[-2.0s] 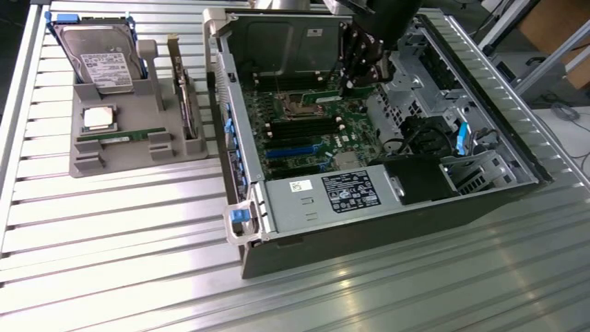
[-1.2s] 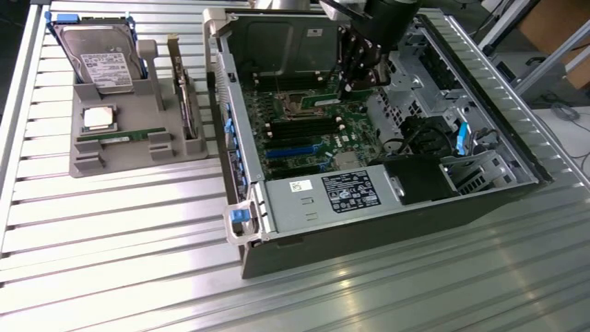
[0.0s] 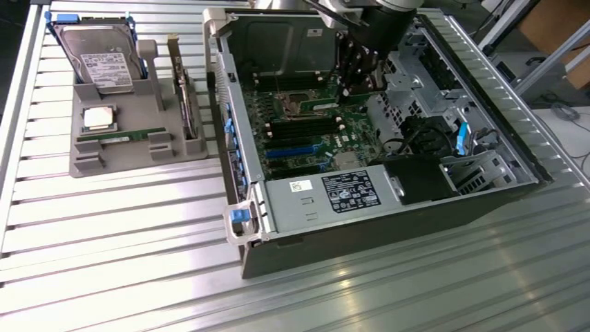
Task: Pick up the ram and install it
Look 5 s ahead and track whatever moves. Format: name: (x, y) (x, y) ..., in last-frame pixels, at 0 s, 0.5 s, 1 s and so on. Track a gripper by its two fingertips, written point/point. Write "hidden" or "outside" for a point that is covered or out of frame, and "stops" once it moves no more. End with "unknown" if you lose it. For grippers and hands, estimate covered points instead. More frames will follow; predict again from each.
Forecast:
green RAM stick: (331, 103) (330, 104) (328, 106) (325, 107) (322, 108) (319, 109) (316, 110) (313, 113) (311, 114) stops
black robot gripper: (339, 103)/(338, 99) (339, 104)/(338, 100) (337, 106)/(336, 101) (334, 107)/(333, 102) (331, 108)/(330, 104) (328, 110)/(327, 105) (325, 111)/(324, 107) (322, 113)/(321, 109) (320, 115)/(319, 110) stops

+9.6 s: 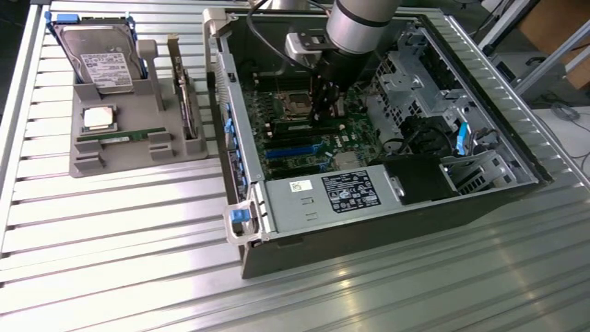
black robot gripper: (313, 125)/(312, 121) (313, 125)/(312, 121) (313, 125)/(312, 121) (313, 125)/(312, 121) (313, 125)/(312, 121) (313, 126)/(312, 121) (313, 127)/(312, 121) (313, 126)/(312, 119) (315, 120)/(314, 113) (323, 116)/(322, 109) (334, 114)/(333, 106)

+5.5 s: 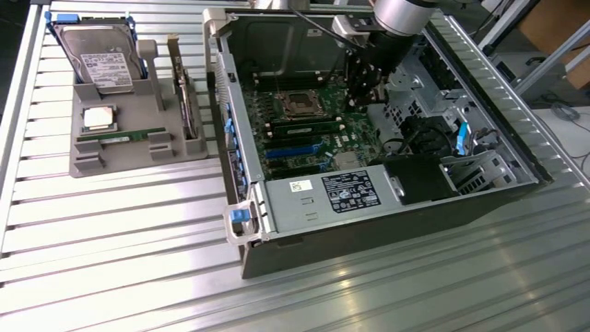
black robot gripper: (346, 111)/(345, 103) (350, 111)/(349, 104) (355, 111)/(354, 105) (360, 109)/(359, 105) (365, 101)/(364, 97) (366, 97)/(365, 94) (362, 101)/(361, 97) (358, 104)/(358, 101) (353, 109)/(352, 106) (347, 115)/(346, 111) (341, 120)/(340, 116)

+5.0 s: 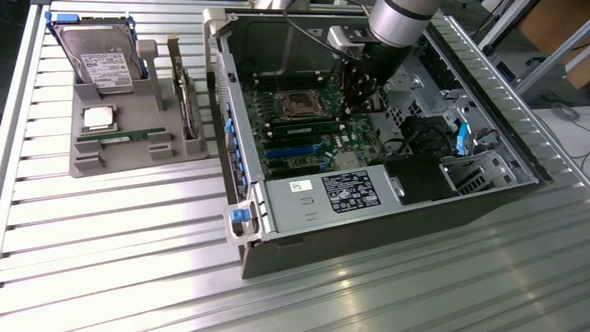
black robot gripper: (341, 120)/(340, 116) (340, 121)/(340, 117) (340, 121)/(339, 118) (339, 122)/(338, 118) (338, 123)/(338, 119) (337, 122)/(336, 118) (335, 120)/(334, 117) (320, 121)/(320, 117) (298, 123)/(297, 119) (287, 123)/(287, 119) (285, 122)/(285, 118)

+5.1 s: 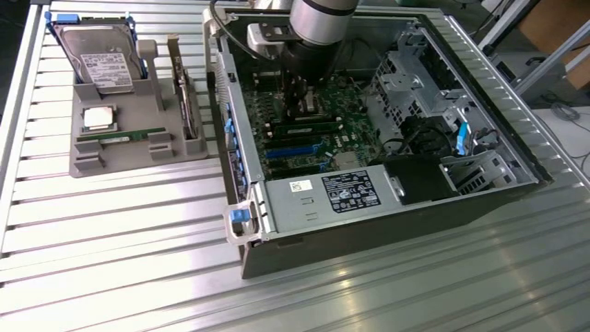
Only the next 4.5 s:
black robot gripper: (285, 122)/(285, 118) (283, 124)/(283, 120) (281, 127)/(281, 123) (281, 128)/(281, 124) (281, 129)/(281, 125) (284, 126)/(284, 122) (287, 124)/(287, 120) (300, 122)/(300, 118) (313, 120)/(312, 116) (324, 118)/(323, 114)

